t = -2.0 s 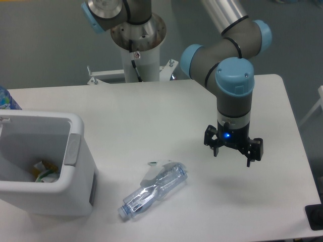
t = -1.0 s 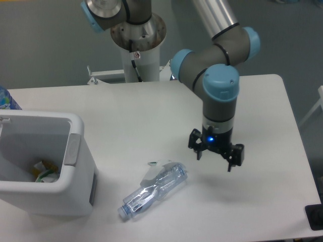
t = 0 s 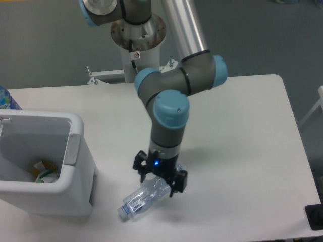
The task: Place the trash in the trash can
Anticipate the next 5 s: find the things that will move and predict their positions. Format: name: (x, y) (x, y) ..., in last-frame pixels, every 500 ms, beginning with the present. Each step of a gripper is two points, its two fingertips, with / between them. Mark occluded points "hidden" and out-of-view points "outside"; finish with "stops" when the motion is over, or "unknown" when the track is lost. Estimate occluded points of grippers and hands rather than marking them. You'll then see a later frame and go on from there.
clear plastic bottle: (154, 191) (154, 191) (154, 191) (149, 187) (153, 186) (154, 187) (128, 162) (76, 139) (32, 130) (22, 133) (41, 155)
gripper: (172, 194)/(145, 181) (154, 205)/(130, 190) (153, 211)/(130, 196) (144, 209)/(132, 201) (145, 207)/(140, 204) (150, 210)/(144, 207) (132, 194)/(125, 190) (74, 151)/(66, 145) outside outside (0, 171)/outside

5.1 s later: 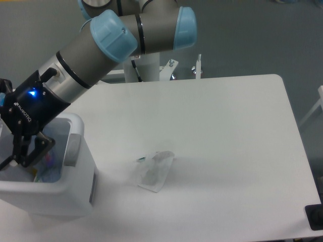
clear plastic bottle: (49, 162) (61, 164) stops
white plastic wrapper: (154, 171) (154, 171) (154, 171) (154, 171) (154, 171) (154, 171) (154, 172) (158, 177) (158, 182) (116, 171) (43, 148)
gripper: (2, 170)/outside (45, 170)/(11, 134) (141, 175)/(105, 148) (205, 176)/(169, 162) (213, 171)/(182, 161) (166, 172)/(142, 159) (150, 171)/(139, 165) (146, 170)/(146, 170) (154, 180)/(154, 180) (116, 154)/(116, 154) (27, 133)/(27, 133)

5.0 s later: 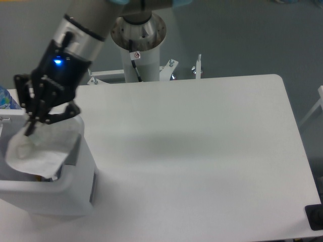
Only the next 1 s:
white plastic wrapper: (43, 148) (39, 160) (35, 170)
gripper: (27, 133)/(27, 133) (41, 142)/(4, 117) (122, 160)/(84, 143)

